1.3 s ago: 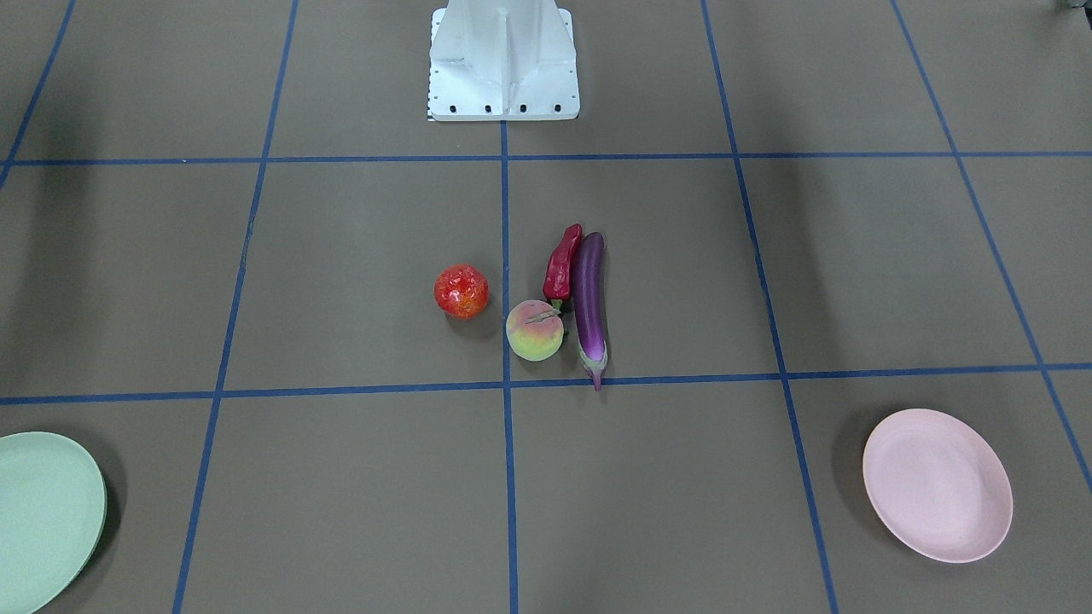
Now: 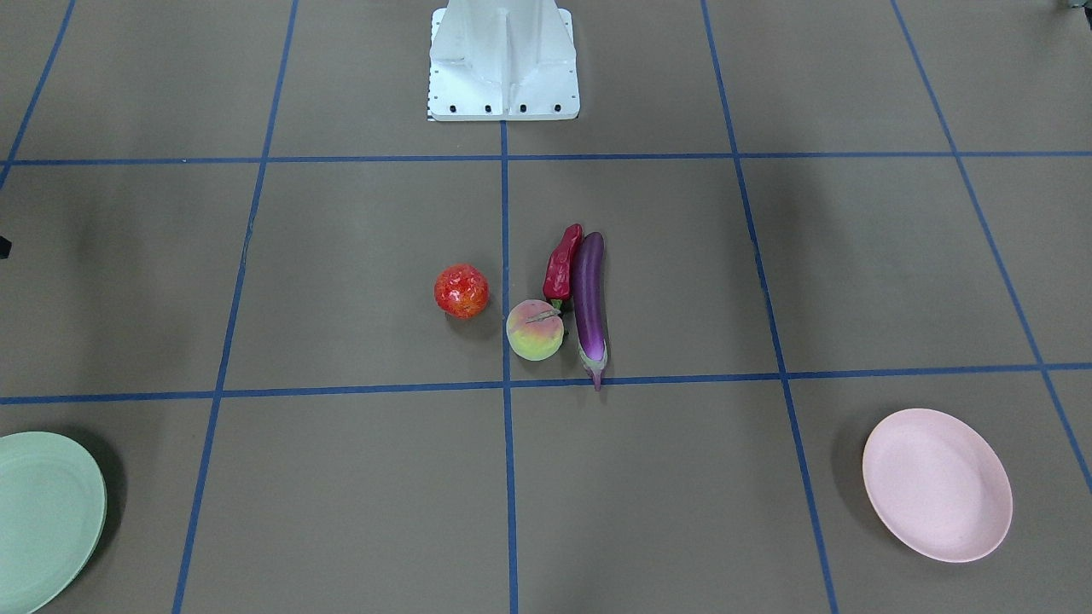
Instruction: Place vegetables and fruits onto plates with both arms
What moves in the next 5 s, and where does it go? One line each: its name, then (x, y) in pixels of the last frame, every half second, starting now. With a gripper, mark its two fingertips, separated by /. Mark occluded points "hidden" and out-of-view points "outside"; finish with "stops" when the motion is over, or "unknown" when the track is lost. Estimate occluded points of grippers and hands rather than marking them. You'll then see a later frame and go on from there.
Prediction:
red pomegranate: (461, 292) (461, 292) (461, 292) (460, 292) (460, 293) (459, 293) (440, 308) (421, 323) (287, 370) (130, 415) (17, 449)
robot's left gripper: outside outside outside outside outside outside outside outside outside/(1074, 300) (1033, 350)/(963, 336) (827, 350)/(761, 338)
robot's right gripper: (5, 254)/outside (178, 272)/(105, 285) (384, 276)/(317, 279) (478, 285)/(415, 282) (490, 284)/(429, 280) (484, 291)/(425, 287) (479, 296)/(427, 293) (451, 318)/(396, 317) (310, 362)/(246, 368) (123, 393)/(48, 410) (23, 441)/outside

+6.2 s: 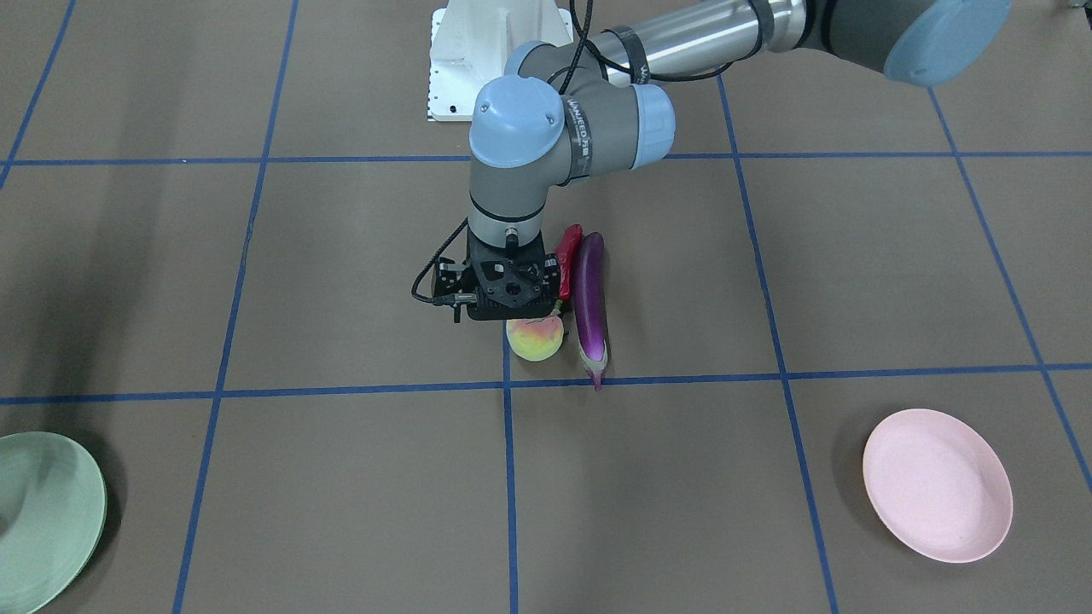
robot's left gripper: (525, 315)/(458, 318) (544, 326)/(479, 328) (572, 338)/(508, 339) (569, 329)/(506, 328) (564, 329)/(501, 327) (596, 337)/(533, 333) (641, 332)/(579, 324) (636, 327)/(590, 323) (615, 311)/(570, 308) (608, 308)/(567, 306) (602, 310)/(577, 309)

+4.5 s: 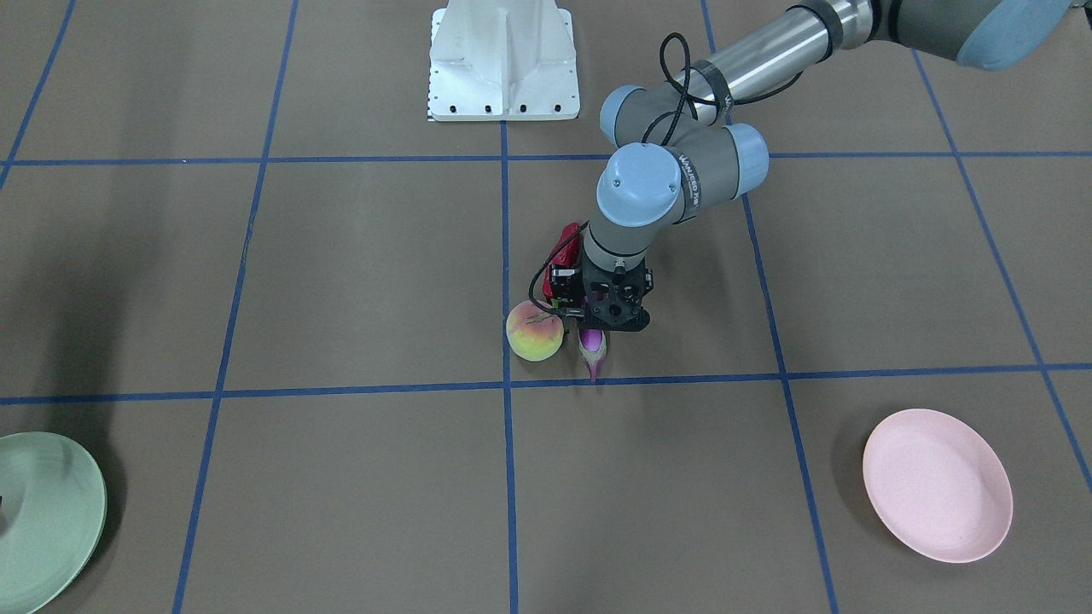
yellow-pink peach: (534, 331) (534, 331) (534, 331) (534, 331) (534, 331) (534, 331) (534, 331) (534, 331) (534, 332) (532, 334) (447, 381)
purple eggplant: (590, 305) (594, 305) (624, 323) (681, 351) (796, 398) (911, 445) (986, 479) (967, 484) (952, 487) stops
robot's left gripper: (607, 308)/(568, 306) (602, 310)/(577, 309) (605, 316)/(583, 315) (684, 361)/(659, 357) (824, 424)/(797, 418) (965, 471)/(938, 463) (1002, 493)/(973, 487) (1008, 500)/(934, 485) (999, 498)/(925, 483) (999, 498)/(925, 482) (989, 493)/(916, 480)
robot's right gripper: outside outside outside (112, 491)/(32, 510) (291, 430)/(219, 451) (446, 388)/(374, 400) (556, 372)/(485, 378) (576, 334)/(511, 336) (558, 323)/(498, 325) (552, 325)/(505, 328) (511, 348)/(457, 355)

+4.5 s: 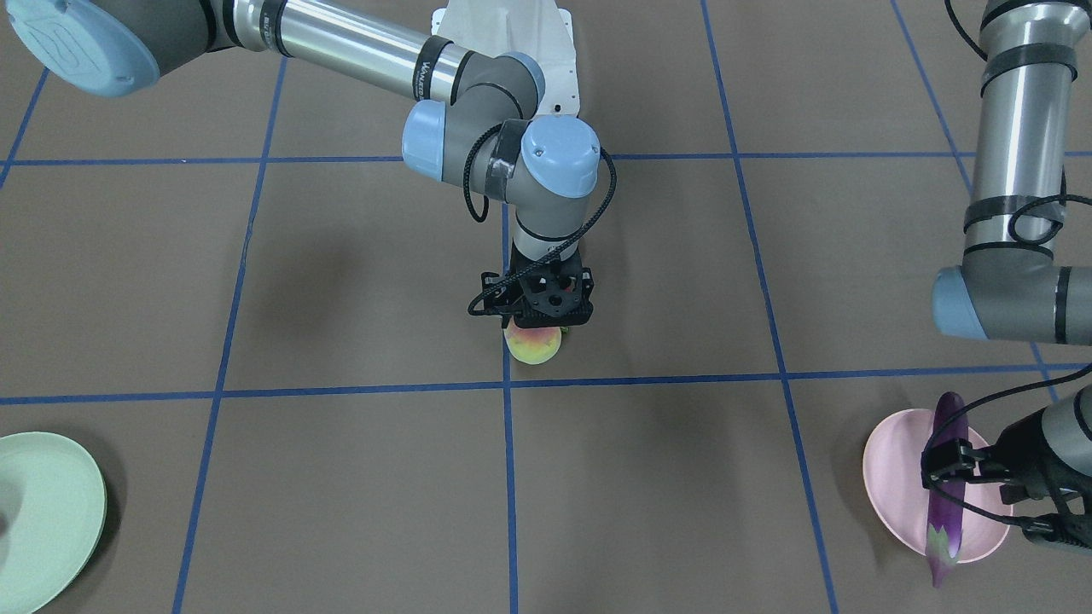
yellow-pink peach: (532, 334) (442, 384) (329, 430) (168, 469) (8, 507) (9, 482) (19, 461) (35, 459) stops
red chili pepper: hidden hidden (561, 269) (561, 269) (561, 269) (561, 269) (561, 269) (561, 269) (565, 275) (587, 298) (699, 366)
robot's left gripper: (999, 498)/(925, 482) (985, 491)/(912, 479) (831, 438)/(766, 434) (703, 376)/(642, 373) (634, 320)/(573, 318) (593, 277)/(534, 275) (574, 256)/(518, 253) (582, 259)/(530, 257) (557, 255)/(537, 253) (587, 279)/(569, 278) (738, 361)/(716, 358)
robot's right gripper: (552, 326)/(504, 329) (504, 352)/(450, 358) (340, 416)/(274, 432) (140, 464)/(68, 487) (6, 482)/outside outside outside outside outside outside (19, 462)/outside

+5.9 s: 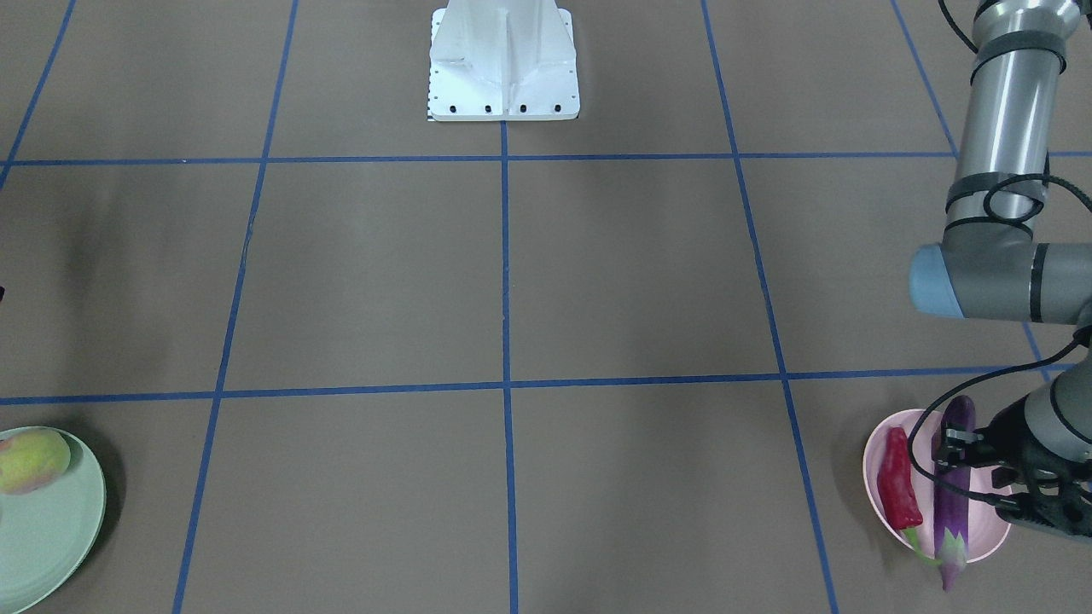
robot's left gripper: (987, 480)/(940, 467) (1012, 475)/(937, 453) outside/(1048, 413) outside outside outside outside stops

